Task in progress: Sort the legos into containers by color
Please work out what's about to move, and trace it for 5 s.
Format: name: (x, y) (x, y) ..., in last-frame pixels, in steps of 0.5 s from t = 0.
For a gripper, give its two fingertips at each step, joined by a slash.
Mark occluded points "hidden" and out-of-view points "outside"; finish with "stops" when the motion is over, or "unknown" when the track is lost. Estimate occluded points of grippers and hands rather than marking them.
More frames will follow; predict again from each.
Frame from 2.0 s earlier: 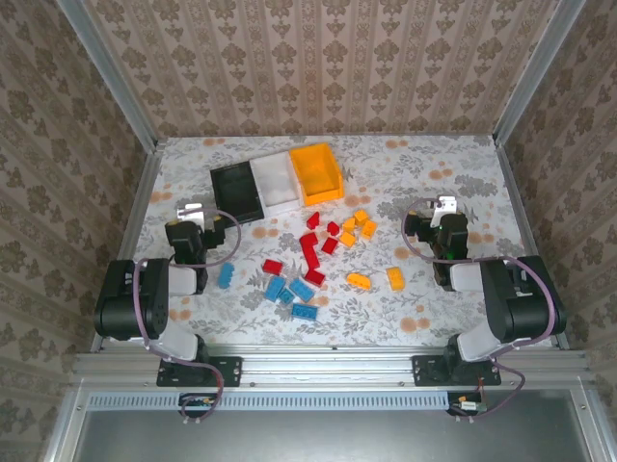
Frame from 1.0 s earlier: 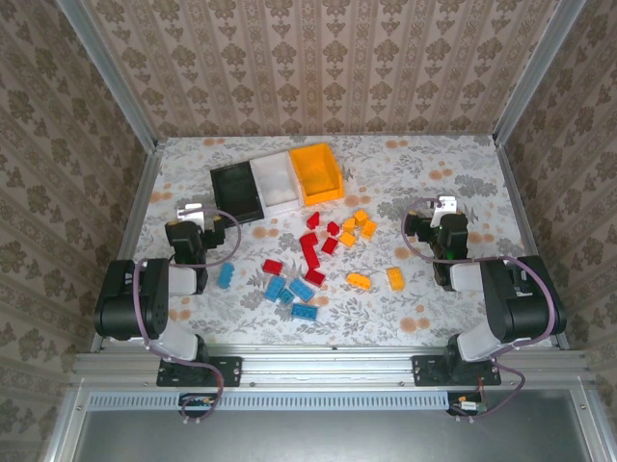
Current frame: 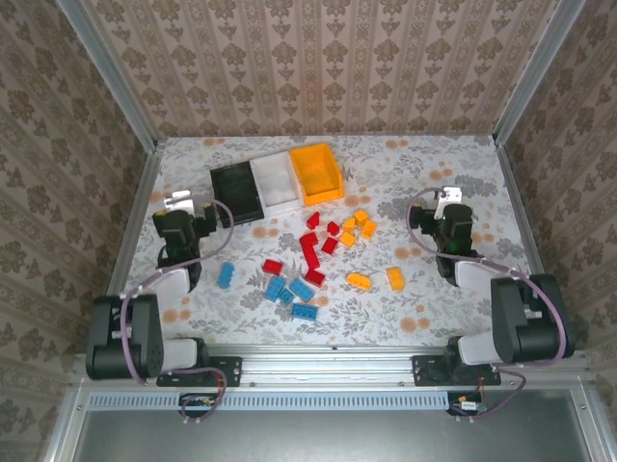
yellow rectangular lego brick: (395, 278) (395, 278) (395, 278) (395, 278) (370, 245) (344, 212) (319, 179) (315, 183) (311, 188) stops
robot's left gripper: (167, 211)/(202, 205) (164, 202)/(199, 189) (216, 233)/(249, 228) (219, 239)/(251, 234) (219, 243)/(251, 237) (217, 242)/(247, 235) (213, 244)/(243, 235) (214, 249)/(242, 239) (216, 248)/(244, 238) (232, 252)/(260, 244) (228, 254)/(257, 247)
robot's right gripper: (416, 204)/(450, 205) (413, 185)/(445, 194) (378, 257)/(407, 259) (385, 275)/(406, 275) (390, 278)/(403, 278) (374, 243)/(385, 244) (316, 175)/(324, 177) (307, 171)/(324, 174) (318, 181)/(341, 180) (348, 280)/(373, 271) (345, 287)/(368, 276)

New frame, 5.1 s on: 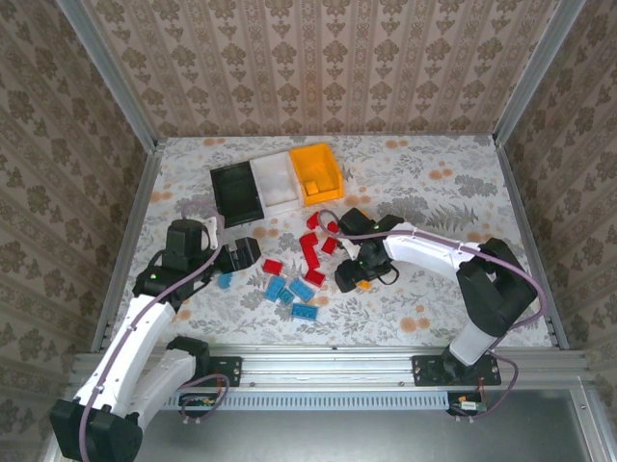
yellow curved lego brick: (359, 281) (357, 281) (357, 281) (356, 280) (356, 280) (356, 279) hidden hidden (321, 171) (318, 171) (314, 170)
robot's right gripper: (345, 286)/(368, 275) (350, 285)/(368, 276) (352, 281)/(365, 275) (347, 264)/(361, 258) (349, 276)/(365, 269) (354, 280)/(362, 277) (349, 248)/(357, 246) (329, 173)/(336, 173) (312, 169)/(319, 170) (310, 169)/(322, 170) (311, 170)/(329, 172)

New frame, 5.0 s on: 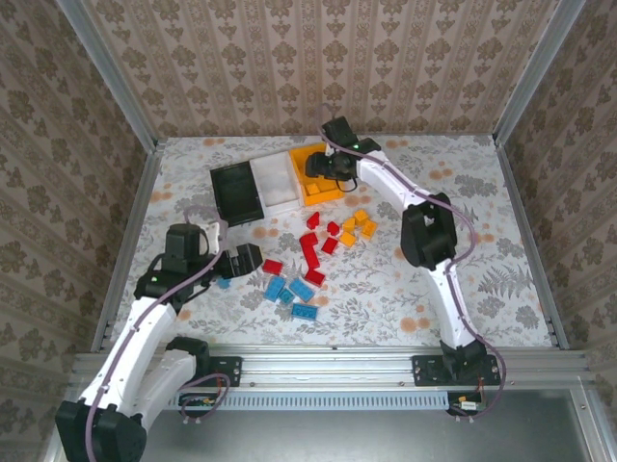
yellow square lego brick: (361, 217) (362, 217) (364, 217) (365, 217) (355, 197) (342, 173) (323, 168) (324, 179) stops
robot's left gripper: (234, 260)/(260, 254) (243, 259)/(270, 253) (243, 259)/(271, 253) (242, 259)/(269, 253) (242, 259)/(269, 253) (241, 260)/(269, 254) (241, 263)/(269, 257) (242, 261)/(270, 254) (247, 261)/(275, 256) stops
robot's right gripper: (311, 170)/(330, 172) (356, 212)/(379, 213) (354, 216)/(372, 215) (360, 213)/(372, 213) (362, 212)/(373, 212) (342, 169)/(352, 172) (313, 159)/(325, 163) (318, 154)/(337, 158) (359, 216)/(385, 219) (363, 233)/(388, 237) (360, 227)/(383, 230)

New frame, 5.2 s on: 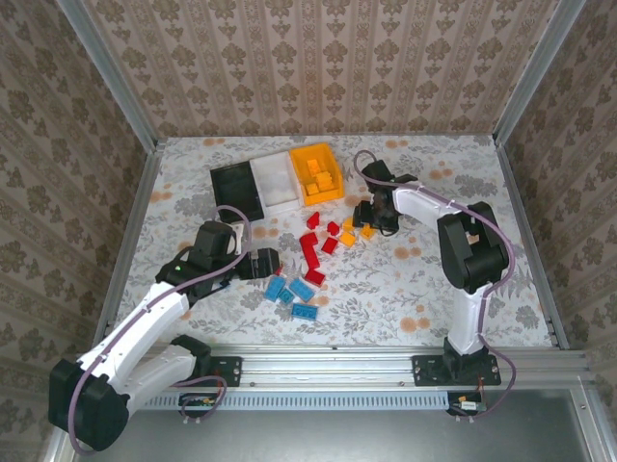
short yellow lego brick: (368, 229) (369, 229) (370, 229) hidden hidden (308, 175) (306, 168) stops
blue scalloped lego brick: (226, 275) (226, 275) (226, 275) (226, 275) (226, 275) (226, 275) hidden (226, 275) (227, 275) (229, 269) (224, 188)
robot's left gripper: (246, 263)/(275, 259) (244, 262)/(274, 258) (243, 262)/(273, 258) (243, 262)/(273, 258) (223, 267)/(253, 257) (206, 280)/(236, 264) (210, 287)/(239, 276) (214, 283)/(238, 277) (224, 274)/(233, 273) (227, 256)/(234, 254) (223, 184)/(229, 182)
robot's right gripper: (360, 225)/(380, 228) (361, 230)/(380, 231) (371, 236)/(381, 236) (359, 218)/(368, 219) (325, 179)/(333, 181) (310, 166)/(327, 171) (331, 198)/(349, 201) (343, 229)/(360, 231) (343, 228)/(361, 231) (343, 228)/(361, 231) (346, 236)/(364, 238)

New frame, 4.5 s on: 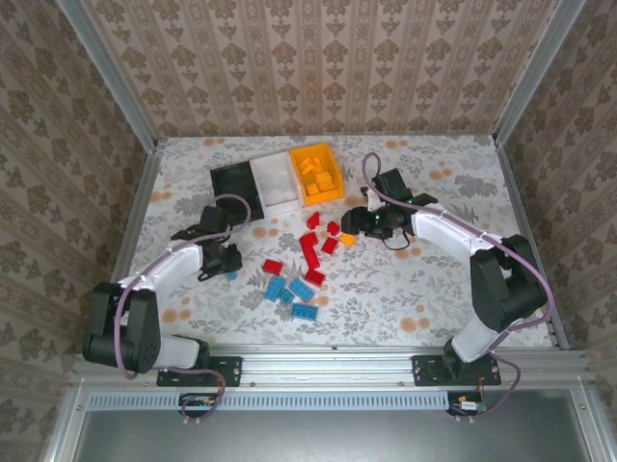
blue scalloped lego brick: (229, 269) (224, 188) (232, 197) (235, 199) (237, 200) hidden (241, 195) stops
robot's left gripper: (228, 265)/(234, 264) (221, 186)/(227, 184) (231, 194)/(237, 192) (232, 195)/(238, 194) (229, 196)/(243, 192) (229, 200)/(248, 196) (264, 277)/(282, 281) (261, 297)/(279, 302) (261, 298)/(279, 304) (261, 298)/(278, 304) (262, 298)/(272, 302)
robot's right gripper: (343, 228)/(361, 231) (345, 236)/(363, 239) (352, 242)/(370, 244) (352, 245)/(370, 247) (353, 245)/(371, 247) (348, 249)/(367, 250) (349, 255)/(368, 256) (352, 260)/(371, 260) stops

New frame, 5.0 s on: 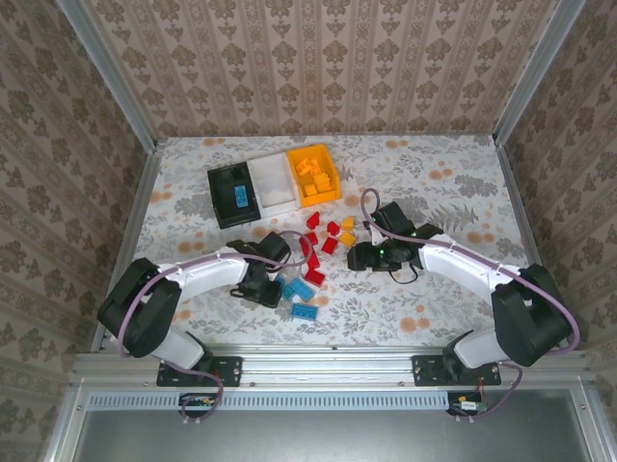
blue rectangular lego brick: (276, 285) (277, 276) (247, 220) (234, 199) (229, 200) hidden (226, 200) (226, 200) (226, 200) hidden hidden
robot's left gripper: (262, 298)/(272, 302) (265, 287)/(273, 290) (232, 237)/(243, 236) (227, 203)/(239, 202) (224, 202)/(242, 201) (246, 240)/(266, 242) (271, 303)/(304, 309) (284, 303)/(316, 310) (292, 308)/(320, 314) (295, 309)/(316, 314) (258, 266)/(280, 265)
robot's right gripper: (351, 264)/(370, 264) (346, 263)/(366, 263) (344, 261)/(363, 261) (344, 263)/(363, 263) (336, 273)/(355, 271) (317, 290)/(339, 281) (351, 277)/(376, 276) (359, 278)/(383, 277) (358, 277)/(382, 277) stops

